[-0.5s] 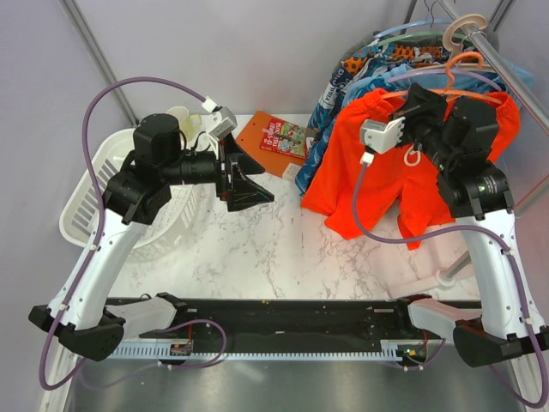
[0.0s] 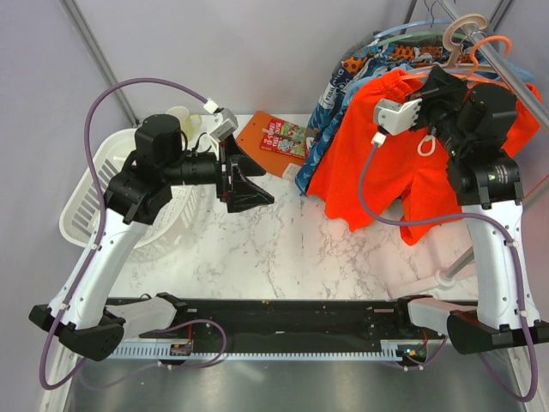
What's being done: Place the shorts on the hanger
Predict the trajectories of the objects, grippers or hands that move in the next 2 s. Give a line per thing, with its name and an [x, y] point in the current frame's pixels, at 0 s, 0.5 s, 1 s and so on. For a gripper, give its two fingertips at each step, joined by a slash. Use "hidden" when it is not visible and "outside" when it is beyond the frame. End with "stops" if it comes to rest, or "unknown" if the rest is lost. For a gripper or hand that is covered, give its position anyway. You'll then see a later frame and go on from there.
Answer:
orange plastic hanger: [468, 70] [474, 76] [465, 80] stops
robot's left gripper: [266, 173]/[274, 198] [267, 173]/[275, 197] [260, 168]/[270, 190] [256, 167]/[267, 188] [224, 158]/[240, 168]
robot's right gripper: [434, 68]/[434, 68] [437, 80]/[437, 80] [428, 86]/[430, 77] [436, 103]/[444, 78] [409, 134]/[432, 98]

